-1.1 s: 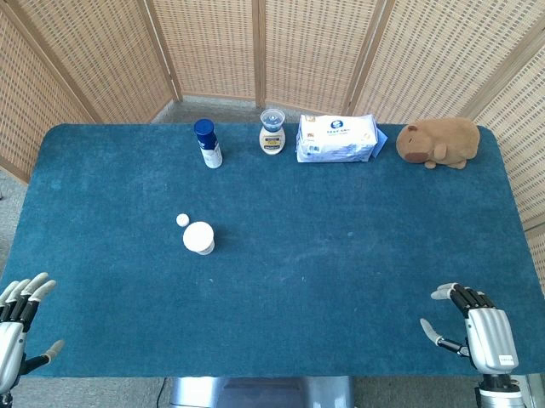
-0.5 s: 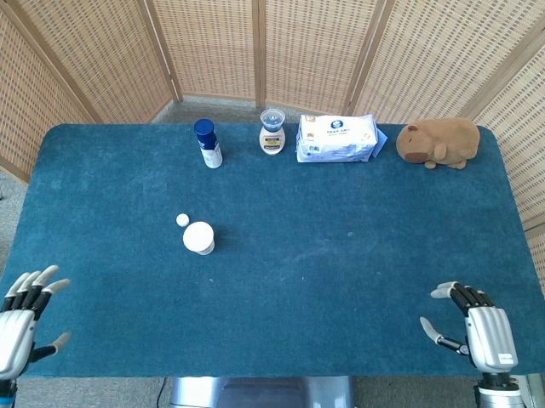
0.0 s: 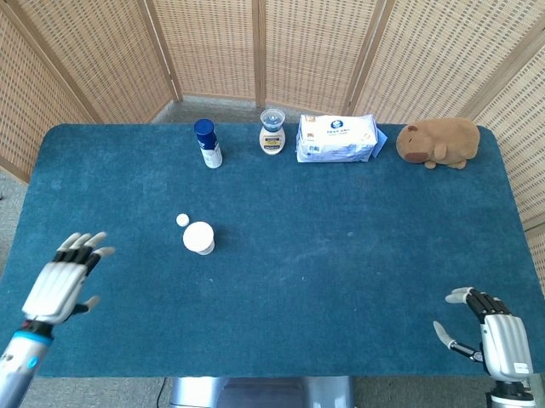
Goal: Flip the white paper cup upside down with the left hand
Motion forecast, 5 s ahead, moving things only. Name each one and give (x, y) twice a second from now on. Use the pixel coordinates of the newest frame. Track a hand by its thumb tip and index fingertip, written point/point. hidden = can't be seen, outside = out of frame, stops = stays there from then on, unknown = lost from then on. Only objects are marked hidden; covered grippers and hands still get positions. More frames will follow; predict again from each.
left hand: (99, 298)/(114, 250) (143, 267)/(165, 225) (181, 257)/(204, 218) (196, 259)/(218, 224) (199, 254)/(219, 228) (193, 252)/(208, 233) (193, 252)/(203, 234) (194, 258)/(202, 232) (188, 261)/(200, 227) (181, 259)/(202, 227) (194, 267)/(216, 237)
right hand: (434, 322)/(445, 298) (441, 321)/(453, 299) (449, 321)/(462, 301) (457, 324)/(471, 304) (469, 327)/(483, 309) (469, 327)/(484, 308) (466, 326)/(481, 308) (466, 326)/(481, 307) (467, 325)/(482, 307) (470, 325)/(485, 307) (477, 328)/(493, 309)

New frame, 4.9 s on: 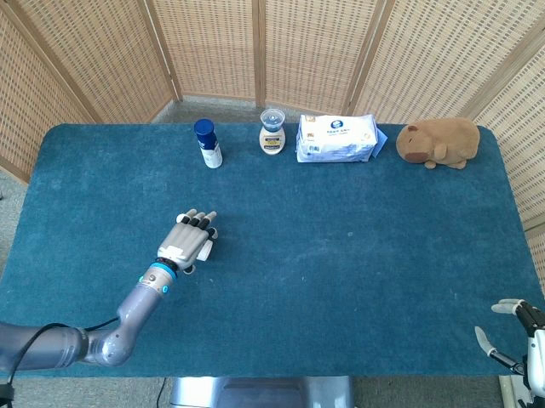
white paper cup: (192, 244) (192, 244) (191, 243) (188, 239) (184, 230) (172, 219) (184, 214) (187, 214) (182, 215) (177, 218) (177, 218)
left hand: (194, 267)/(216, 236) (195, 265)/(215, 239) (192, 259)/(208, 241) (191, 252)/(204, 233) (188, 238)/(193, 215) (174, 226)/(174, 202) (187, 220)/(185, 197) (191, 220)/(189, 198) (186, 222)/(185, 197) (176, 225)/(174, 186) (157, 237)/(153, 186)
right hand: (476, 327)/(491, 309) (482, 329)/(498, 310) (483, 329)/(500, 310) (480, 328)/(496, 309) (472, 326)/(487, 307) (468, 325)/(482, 305) (473, 326)/(488, 307) (475, 327)/(491, 308) (474, 327)/(490, 308) (473, 326)/(489, 307) (467, 324)/(481, 303)

